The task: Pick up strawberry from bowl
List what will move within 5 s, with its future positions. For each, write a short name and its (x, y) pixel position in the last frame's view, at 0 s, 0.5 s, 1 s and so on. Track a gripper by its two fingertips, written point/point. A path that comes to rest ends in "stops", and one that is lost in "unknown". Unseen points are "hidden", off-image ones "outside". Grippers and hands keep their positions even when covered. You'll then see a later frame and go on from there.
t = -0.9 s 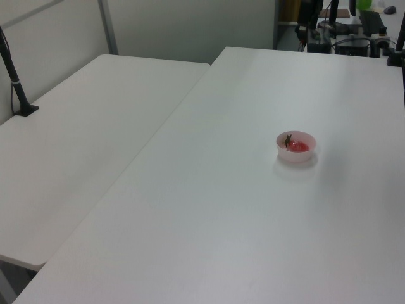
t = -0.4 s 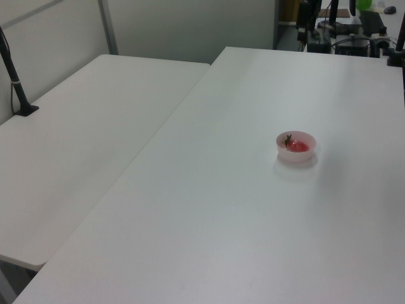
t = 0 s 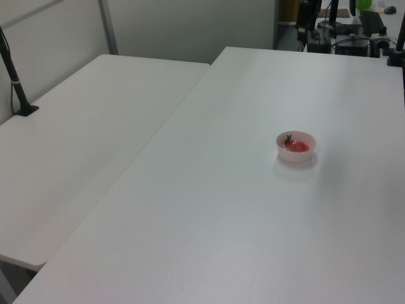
gripper: (310, 31)/(301, 41) (310, 32)/(302, 42) (306, 63)/(308, 75) (300, 112)/(295, 126) (302, 126)/(293, 137) (302, 133)/(291, 147) (301, 136)/(291, 151) (297, 135)/(287, 151) (297, 140)/(286, 154) (298, 144)/(288, 158) (299, 145)/(289, 161)

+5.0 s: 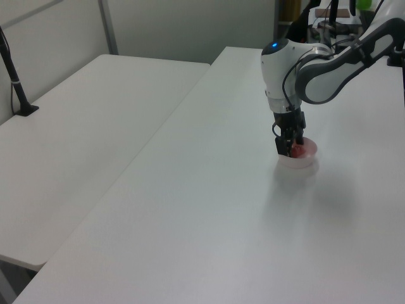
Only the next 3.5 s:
red strawberry: (294, 151) (293, 150) (292, 141) (311, 100) (314, 97) (313, 90) stops
gripper: (300, 145)/(289, 161) (296, 152)/(291, 160) (296, 142)/(290, 150) (309, 105)/(305, 113) (332, 95)/(329, 102) (335, 94)/(330, 104) (326, 74)/(316, 86) (319, 33)/(304, 43)

